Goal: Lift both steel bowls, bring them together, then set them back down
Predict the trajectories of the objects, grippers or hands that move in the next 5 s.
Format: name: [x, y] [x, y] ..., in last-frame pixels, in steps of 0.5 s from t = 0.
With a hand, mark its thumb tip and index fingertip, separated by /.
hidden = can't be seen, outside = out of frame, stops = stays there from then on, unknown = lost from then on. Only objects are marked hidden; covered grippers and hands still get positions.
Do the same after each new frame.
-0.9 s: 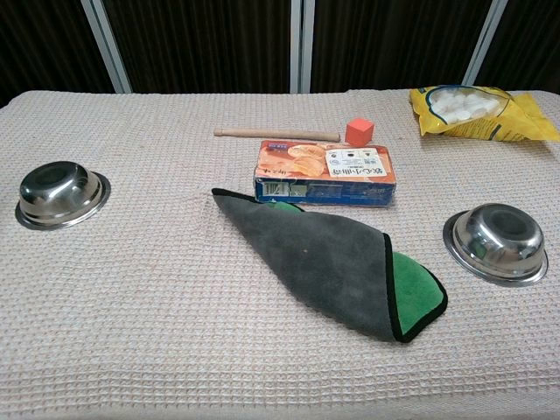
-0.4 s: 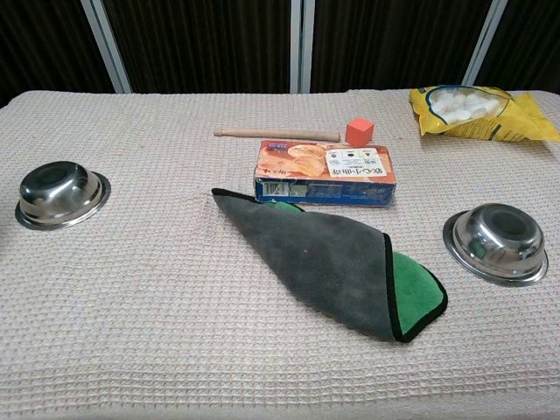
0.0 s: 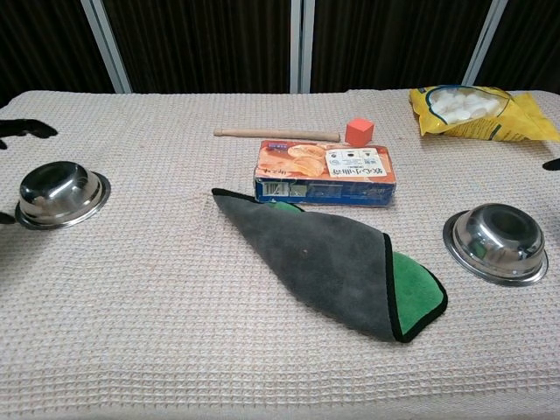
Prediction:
steel bowl: [63, 195] [63, 195] [61, 201] [61, 186] [95, 70] [173, 7] [207, 10] [213, 9] [208, 7] [111, 45] [55, 131]
steel bowl: [496, 244] [496, 244] [495, 242] [496, 220] [501, 86] [382, 16] [271, 10] [267, 10] [264, 12] [388, 42] [495, 144]
left robot hand: [14, 220]/[57, 133] [58, 223]/[101, 150] [67, 228]/[106, 169] [71, 212]/[97, 162] [110, 93]/[118, 26] outside outside outside outside [84, 79]/[87, 12] [60, 157]/[84, 99]
right robot hand: [558, 267]/[543, 166] [523, 279]/[496, 186] [499, 277]/[475, 191] [500, 252]/[483, 177] [494, 133]/[494, 37] [378, 5]/[385, 0] [255, 0]/[271, 0] [248, 0]/[263, 0] [248, 3]/[264, 0] [368, 75]/[382, 5] [494, 188]/[486, 98]

